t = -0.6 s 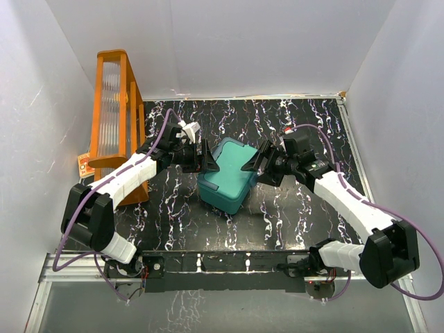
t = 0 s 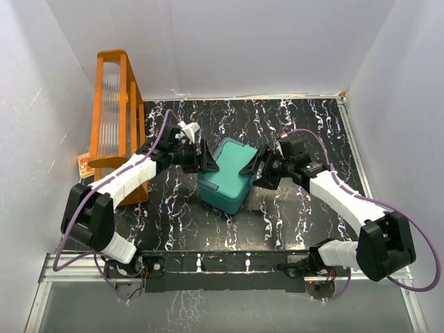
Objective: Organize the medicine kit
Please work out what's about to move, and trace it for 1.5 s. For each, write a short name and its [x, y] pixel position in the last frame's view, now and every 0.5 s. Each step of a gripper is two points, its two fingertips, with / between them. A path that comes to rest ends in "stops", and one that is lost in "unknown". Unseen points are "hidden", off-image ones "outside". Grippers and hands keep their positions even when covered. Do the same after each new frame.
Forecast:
robot's left gripper: [205, 171]/[218, 169] [206, 172]/[217, 169] [201, 169]/[217, 166] [184, 151]/[207, 149]
robot's right gripper: [240, 172]/[253, 183] [241, 175]/[250, 183] [240, 171]/[254, 182] [260, 158]/[279, 166]

